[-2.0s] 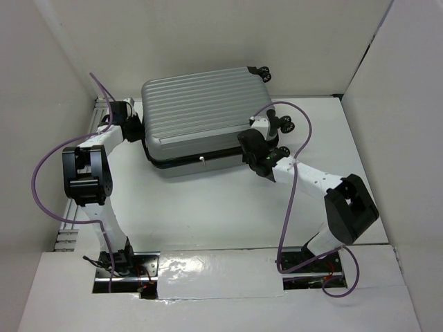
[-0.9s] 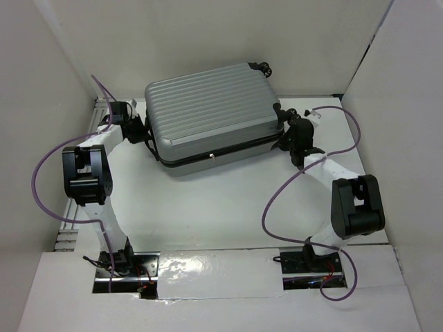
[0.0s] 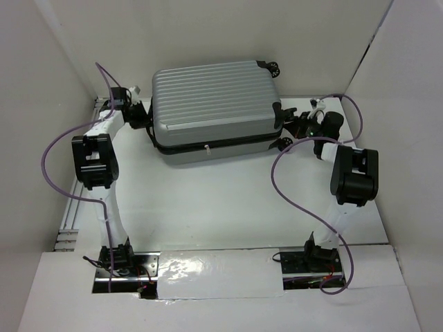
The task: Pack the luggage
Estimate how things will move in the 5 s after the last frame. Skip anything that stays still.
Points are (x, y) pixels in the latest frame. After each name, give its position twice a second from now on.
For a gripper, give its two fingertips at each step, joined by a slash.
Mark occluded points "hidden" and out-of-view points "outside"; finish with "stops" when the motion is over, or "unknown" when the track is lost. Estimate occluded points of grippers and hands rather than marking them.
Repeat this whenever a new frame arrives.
silver ribbed suitcase: (217, 111) (216, 110) (214, 109) (210, 112) (197, 122) (181, 132) (176, 135) (176, 135) stops
robot's left gripper: (151, 125)/(151, 125) (150, 120)/(151, 120) (150, 119)/(151, 119) (128, 123)/(145, 116) (83, 93)/(104, 79) (169, 136)/(193, 132) (171, 181)/(196, 174) (185, 204)/(210, 193) (188, 202)/(209, 187) (189, 204)/(200, 195) (189, 203)/(201, 195)
robot's right gripper: (287, 125)/(287, 125) (279, 107)/(279, 107) (271, 89)/(271, 89) (272, 97)/(272, 97) (267, 124)/(267, 124) (243, 155)/(243, 155) (238, 162)/(238, 162) (237, 164)/(237, 164) (236, 169)/(236, 169) (237, 163)/(237, 163) (235, 171)/(247, 167)

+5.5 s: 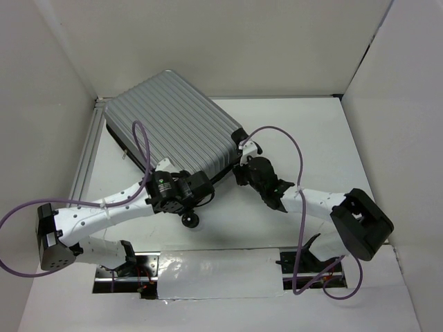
silver ribbed suitcase: (172, 137) (172, 137) (169, 137) (172, 139) (173, 140) (171, 140) (167, 139) (164, 138) (163, 138) (165, 138) (175, 136)
robot's left gripper: (187, 204)/(199, 195) (186, 204)/(197, 195) (186, 204)/(196, 194) (176, 207)/(187, 200) (161, 206)/(173, 200) (157, 207)/(169, 201) (153, 205)/(165, 199) (154, 205)/(165, 197) (155, 205)/(165, 198) (155, 206)/(165, 198) (148, 202)/(170, 189)
robot's right gripper: (233, 169)/(239, 166) (235, 168)/(237, 167) (252, 154)/(253, 153) (264, 142)/(264, 142) (244, 163)/(248, 159) (235, 173)/(241, 165) (230, 166)/(230, 166) (232, 149)/(232, 149) (220, 130)/(220, 130) (201, 104)/(201, 104) (205, 99)/(205, 99)

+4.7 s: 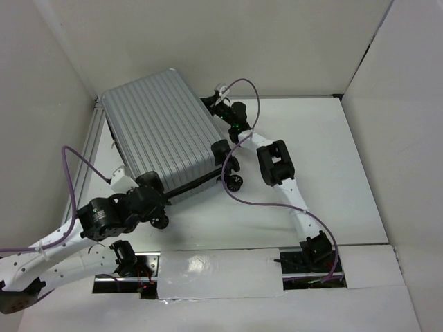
silver ribbed suitcase: (165, 138) (184, 134) (205, 137) (208, 141) (209, 142) (208, 142) (207, 141) (204, 138) (206, 138) (213, 141) (211, 144)
robot's left gripper: (154, 206)/(164, 198) (141, 169)/(164, 154) (138, 137)/(162, 125) (175, 173)/(198, 177) (176, 198)/(196, 205) (179, 201)/(193, 204) (176, 201)/(191, 202) (178, 196)/(192, 196) (142, 184)/(166, 173) (124, 156)/(143, 140) (127, 132)/(144, 116)
robot's right gripper: (199, 99)/(199, 99) (222, 102)/(222, 102) (264, 127)/(264, 127) (266, 144)/(266, 144) (265, 147)/(265, 147) (273, 144)/(273, 144) (282, 124)/(282, 124) (271, 112)/(271, 112) (281, 123)/(281, 123) (290, 144)/(290, 144) (285, 162)/(285, 162)

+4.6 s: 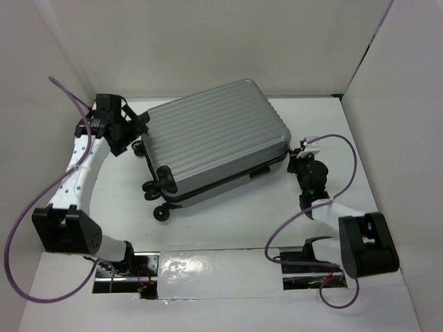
silver ribbed suitcase: (215, 142) (211, 144) (209, 143) (208, 141) (208, 141) (208, 141) (208, 141) (209, 138) (211, 135) (208, 128) (203, 120)
robot's left gripper: (127, 147)/(145, 131) (124, 133)/(140, 116) (128, 128)/(138, 109) (117, 121)/(127, 101) (110, 173)/(120, 150) (126, 182)/(131, 158) (133, 178)/(136, 162) (134, 174)/(137, 160) (135, 166)/(139, 152) (129, 144)/(135, 132) (127, 134)/(133, 122)
robot's right gripper: (290, 150)/(290, 150) (285, 163)/(285, 163) (281, 164)/(281, 164) (279, 164)/(279, 164) (279, 164)/(279, 164) (278, 165)/(278, 165) (279, 165)/(279, 165) (282, 164)/(282, 164) (286, 152)/(286, 152) (278, 134)/(278, 134) (272, 96)/(272, 96)

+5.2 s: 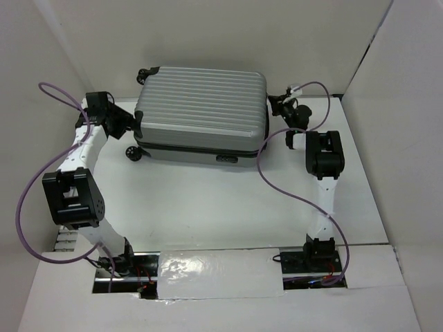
silver ribbed suitcase: (201, 116) (203, 121) (198, 125) (196, 127) (196, 127) (197, 132) (203, 137) (205, 139) stops
robot's left gripper: (123, 130)/(130, 118) (122, 115)/(131, 106) (117, 108)/(130, 97) (76, 106)/(93, 87) (109, 170)/(122, 152) (126, 150)/(140, 134) (141, 140)/(156, 126) (121, 145)/(137, 128) (137, 200)/(154, 185) (151, 214)/(166, 202) (180, 201)/(201, 193)
robot's right gripper: (270, 96)/(270, 96) (285, 119)/(285, 119) (288, 133)/(291, 133) (285, 103)/(304, 106) (256, 109)/(272, 105) (255, 137)/(270, 128) (255, 142)/(274, 135) (281, 134)/(303, 140) (284, 161)/(305, 168) (268, 174)/(288, 177) (264, 175)/(284, 178)

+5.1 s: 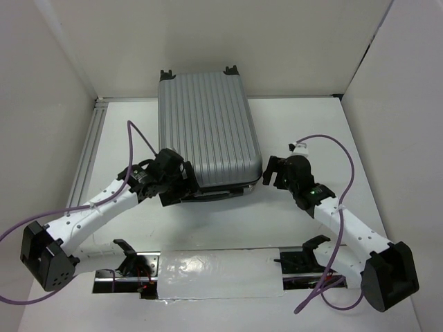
robot's left gripper: (180, 200)/(201, 191) (178, 193)/(197, 182) (185, 221)/(205, 209) (183, 226)/(198, 208) (185, 212)/(200, 195) (208, 199)/(228, 207) (208, 189)/(222, 206) (201, 185)/(214, 199) (204, 192)/(204, 192) stops
robot's right gripper: (264, 174)/(285, 177) (263, 163)/(284, 166) (266, 175)/(287, 178) (258, 184)/(279, 184) (258, 183)/(279, 183) (260, 182)/(282, 182) (260, 183)/(282, 182) (257, 185)/(279, 184) (255, 187)/(274, 185) (243, 187)/(257, 183) (242, 179)/(252, 177)

